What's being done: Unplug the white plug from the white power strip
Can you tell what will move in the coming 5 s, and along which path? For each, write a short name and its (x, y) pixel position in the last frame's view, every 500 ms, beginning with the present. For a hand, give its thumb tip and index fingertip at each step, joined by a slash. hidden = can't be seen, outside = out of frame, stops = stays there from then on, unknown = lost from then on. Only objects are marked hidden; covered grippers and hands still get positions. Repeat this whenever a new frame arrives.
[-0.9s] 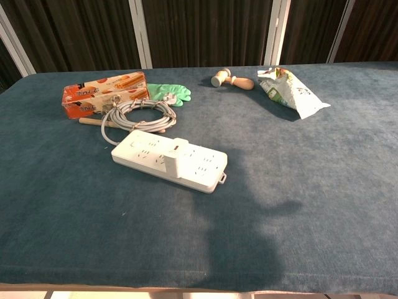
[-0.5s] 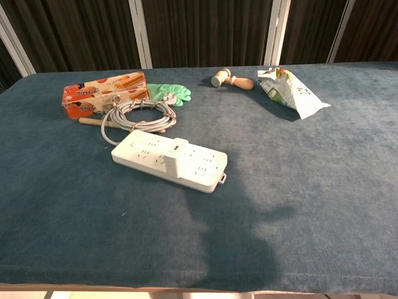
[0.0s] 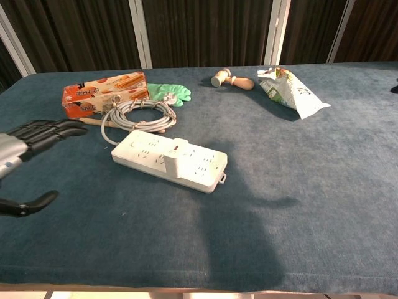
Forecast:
white plug: (177, 158) (177, 158) (177, 158) (177, 158) (178, 157) (181, 156) (184, 157) (185, 153) (182, 151) (182, 156) (179, 150)
left robot hand: (57, 193)/(87, 131) (160, 197)/(192, 142) (171, 185)/(198, 136) (177, 180)/(201, 139) (177, 178)/(200, 143) (180, 176)/(202, 143) (183, 178)/(205, 144) (185, 174)/(205, 142) (182, 171)/(201, 141) (182, 175)/(200, 148) (179, 170)/(196, 142)
right robot hand: (397, 159)/(391, 91) (378, 157)/(335, 84) (395, 156)/(349, 83) (397, 161)/(355, 88) (397, 162)/(357, 88) (397, 163)/(356, 90) (371, 170)/(324, 103) (279, 175)/(236, 145) (251, 183)/(210, 156) (251, 186)/(208, 164) (251, 188)/(208, 167)

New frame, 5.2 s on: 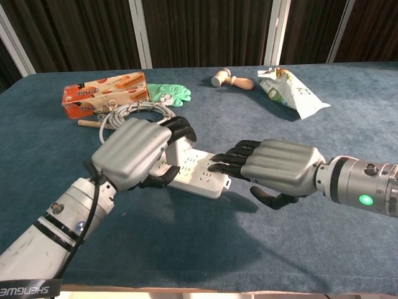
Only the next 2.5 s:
white plug: (178, 148) (152, 100) (62, 118) (68, 157) (95, 153) (95, 153)
left robot hand: (178, 168)/(195, 140) (154, 118)/(169, 87) (67, 134)/(80, 110) (72, 171)/(81, 146) (37, 140)/(52, 90) outside
right robot hand: (251, 189)/(208, 168) (264, 179)/(224, 163) (319, 97)/(269, 73) (348, 105)/(298, 72) (397, 93)/(367, 49) outside

